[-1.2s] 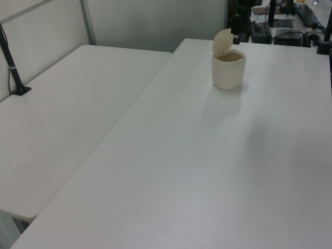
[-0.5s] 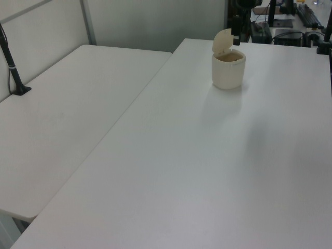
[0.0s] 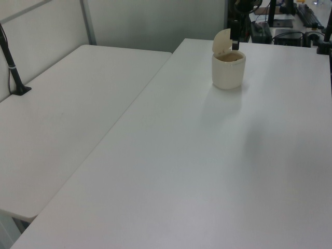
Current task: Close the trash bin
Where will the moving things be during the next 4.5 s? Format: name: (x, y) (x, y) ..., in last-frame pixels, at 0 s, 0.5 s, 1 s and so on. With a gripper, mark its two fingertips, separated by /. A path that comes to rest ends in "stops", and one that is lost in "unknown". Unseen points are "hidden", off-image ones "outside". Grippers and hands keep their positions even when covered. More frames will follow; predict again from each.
cream trash bin lid: (224, 42) (224, 42) (224, 42) (224, 42) (224, 42) (225, 44) (228, 51) (229, 56) stops
gripper: (242, 38)/(236, 49) (240, 45)/(237, 49) (241, 41)/(241, 41) (238, 17)/(238, 17) (229, 18)/(228, 18) (226, 32)/(226, 32) (233, 52)/(233, 52) (236, 59)/(236, 59) (236, 50)/(236, 50) (241, 42)/(241, 42)

